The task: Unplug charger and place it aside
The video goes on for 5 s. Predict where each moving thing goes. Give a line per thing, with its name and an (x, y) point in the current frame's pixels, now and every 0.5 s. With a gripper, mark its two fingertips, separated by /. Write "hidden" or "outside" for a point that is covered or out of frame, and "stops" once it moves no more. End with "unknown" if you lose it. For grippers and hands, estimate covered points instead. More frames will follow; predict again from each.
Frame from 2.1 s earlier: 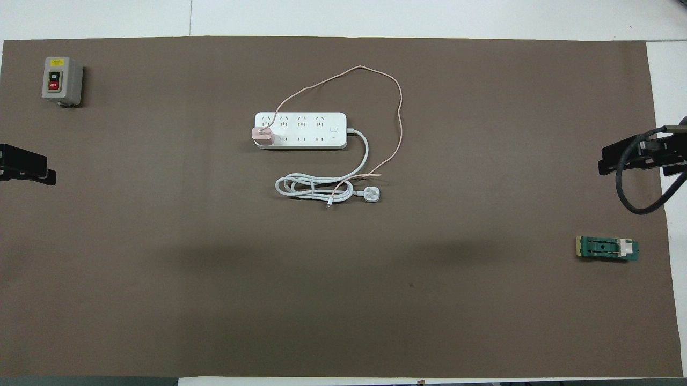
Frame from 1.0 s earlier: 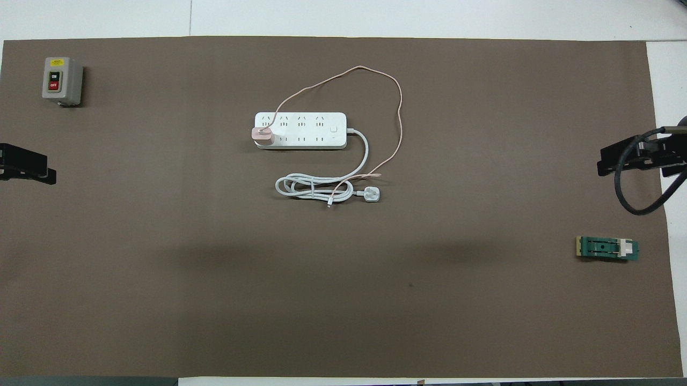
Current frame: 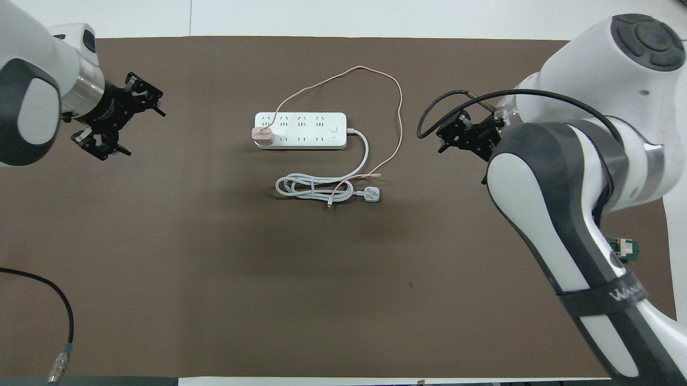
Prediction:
robot's left gripper: (159, 114)/(127, 150) (214, 103)/(200, 141) (236, 98)/(228, 136) (249, 98)/(242, 136) (256, 105)/(249, 142) (259, 111)/(253, 147) (260, 125)/(256, 144) stops
robot's right gripper: (483, 177)/(443, 149) (405, 177)/(384, 139) (356, 170)/(348, 131) (337, 158)/(335, 122) (331, 152)/(329, 117) stops

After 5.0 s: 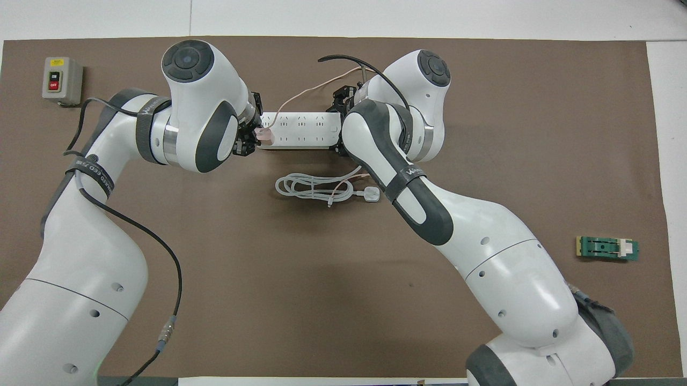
pink charger with cable: (262, 135) (250, 132) (192, 125) (114, 127) (87, 138) (121, 148) (133, 151) stops
robot's left gripper: (259, 129)/(256, 142) (247, 127)/(244, 140) (190, 119)/(186, 133) (109, 119)/(101, 132) (78, 131)/(70, 143) (82, 128)/(60, 159) (76, 121)/(45, 156) (37, 137)/outside (21, 168)/outside (28, 181)/outside (42, 181)/outside
robot's right gripper: (332, 147)/(329, 114) (332, 147)/(329, 114) (332, 147)/(329, 114) (331, 145)/(327, 109) (343, 134)/(337, 95) (388, 125)/(379, 81) (453, 122)/(436, 73) (523, 132)/(488, 89) (629, 129)/(572, 113) (673, 165)/(611, 167) (659, 176)/(600, 180)

